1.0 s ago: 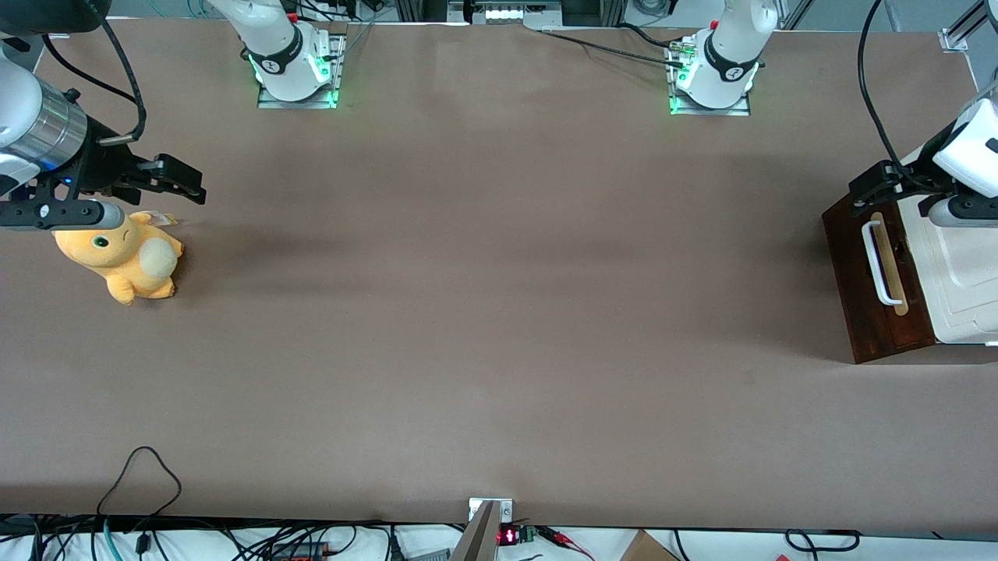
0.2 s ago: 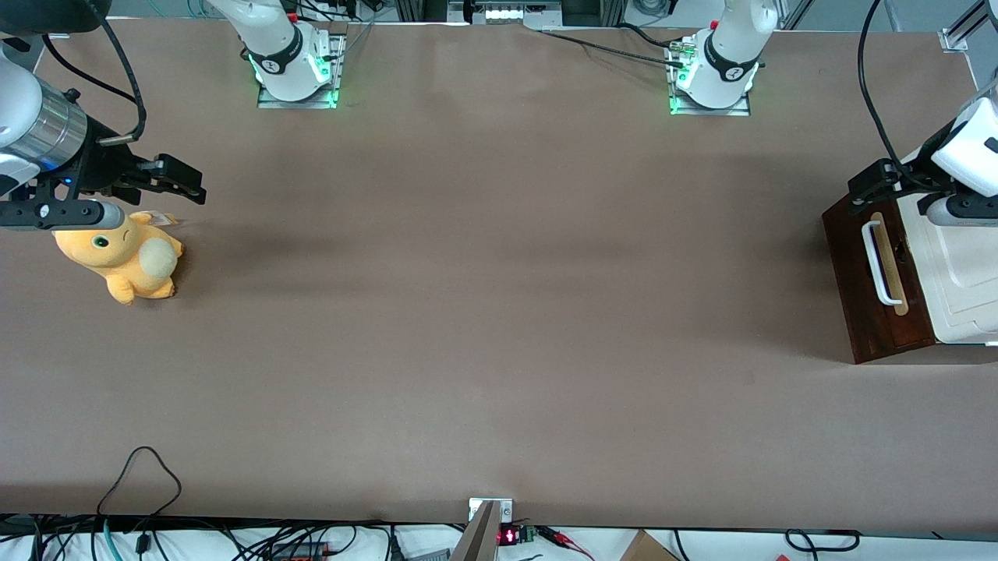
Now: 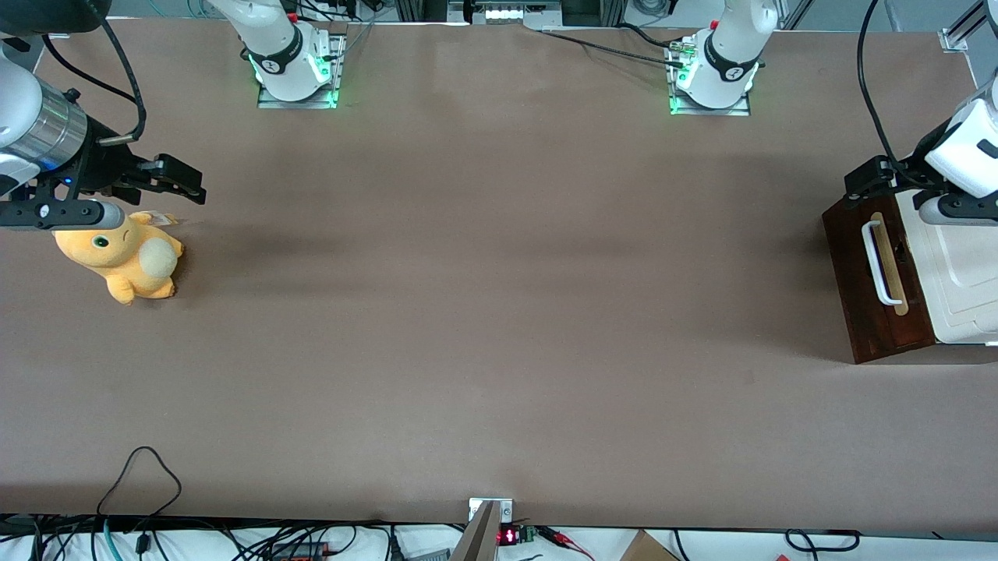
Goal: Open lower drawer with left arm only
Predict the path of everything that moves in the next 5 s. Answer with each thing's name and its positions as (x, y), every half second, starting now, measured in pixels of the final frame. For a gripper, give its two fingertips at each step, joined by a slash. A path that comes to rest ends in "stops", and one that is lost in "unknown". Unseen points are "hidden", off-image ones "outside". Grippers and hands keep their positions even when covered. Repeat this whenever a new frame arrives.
wooden drawer with white handle: (942, 262) (942, 262) (942, 262) (942, 262) (942, 262) (942, 262) (942, 262) (942, 262) (940, 262) (936, 262) (921, 263)
gripper: (848, 203)/(913, 205) (841, 213)/(906, 217) (811, 229)/(878, 223) (814, 239)/(868, 231) (824, 258)/(869, 251) (852, 266)/(891, 260) (864, 267)/(896, 262) (870, 267)/(892, 264) (876, 267)/(890, 265) (878, 268)/(887, 266) (861, 270)/(869, 268)

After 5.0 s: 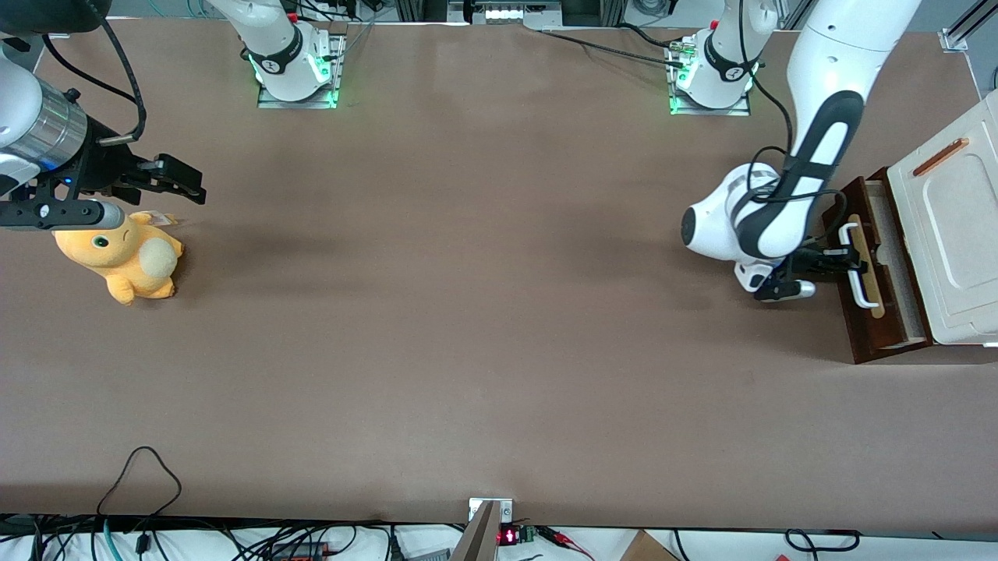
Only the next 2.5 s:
wooden drawer with white handle: (920, 263) (895, 264) (873, 265) stops
gripper: (859, 270)/(867, 268) (831, 273)/(838, 271) (811, 274)/(818, 273) (805, 275)/(818, 273) (780, 272)/(819, 263) (755, 254)/(808, 238)

